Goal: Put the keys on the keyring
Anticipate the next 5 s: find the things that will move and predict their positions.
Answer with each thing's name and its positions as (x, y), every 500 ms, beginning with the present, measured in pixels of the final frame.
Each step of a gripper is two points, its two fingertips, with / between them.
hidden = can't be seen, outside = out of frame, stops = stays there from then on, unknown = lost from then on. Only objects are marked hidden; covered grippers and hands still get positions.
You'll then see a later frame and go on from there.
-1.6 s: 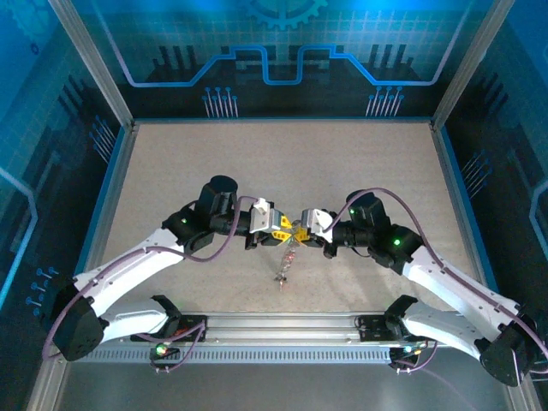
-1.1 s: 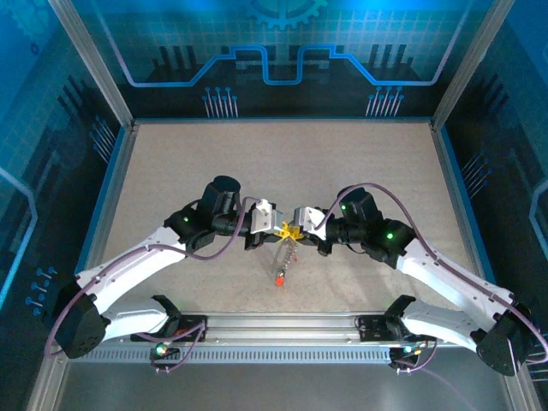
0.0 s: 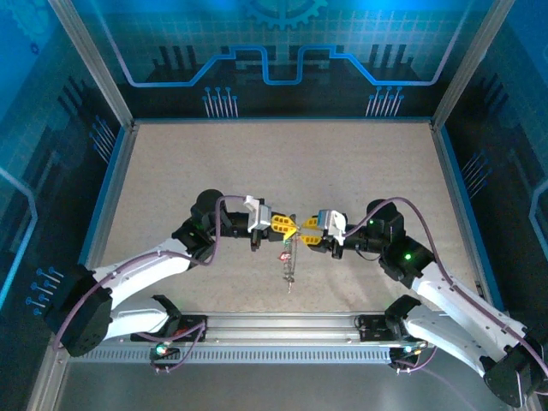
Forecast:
large metal keyring with tagged keys: (291, 247) (295, 243) (294, 243) (293, 244) (292, 244) (295, 243) (302, 228) (292, 219) (267, 223) (280, 218) (292, 213)
key with red tag: (284, 253) (298, 247) (291, 246) (292, 248) (298, 245) (303, 244) (289, 235) hidden hidden hidden hidden
robot's left gripper: (296, 228)/(296, 229) (297, 226)/(297, 227) (298, 225)/(298, 226) (297, 228)/(297, 229) (294, 231)/(294, 232) (289, 225)/(290, 238) (242, 184)/(266, 206) (173, 198)/(205, 193) (159, 205)/(189, 193) (162, 208)/(192, 197) (164, 205)/(194, 196)
robot's right gripper: (301, 236)/(303, 226) (299, 242)/(301, 227) (297, 237)/(299, 228) (300, 233)/(301, 233) (303, 228)/(303, 228) (303, 218)/(303, 217) (317, 192)/(317, 191) (294, 197)/(294, 196) (264, 208)/(264, 208) (283, 193)/(283, 193) (303, 181)/(303, 181)

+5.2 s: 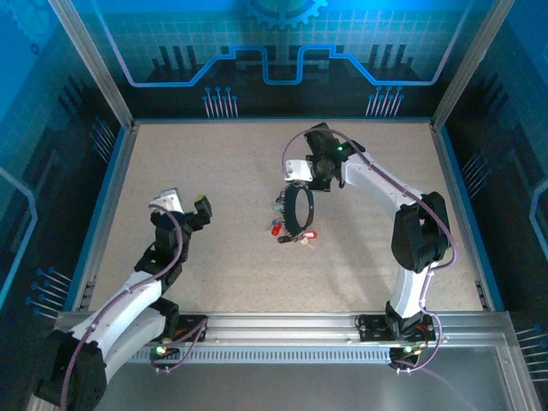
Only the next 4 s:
large metal keyring with tagged keys: (297, 211) (308, 212) (315, 214) stops
robot's left gripper: (168, 205)/(199, 197) (173, 196)/(205, 193) (180, 193)/(210, 194) (181, 186)/(212, 187) (176, 196)/(205, 196) (178, 191)/(206, 191) stops
robot's right gripper: (309, 180)/(309, 180) (327, 195)/(327, 195) (350, 207)/(354, 199) (341, 184)/(364, 163) (348, 198)/(376, 185) (355, 202)/(385, 193) (355, 196)/(384, 190) stops

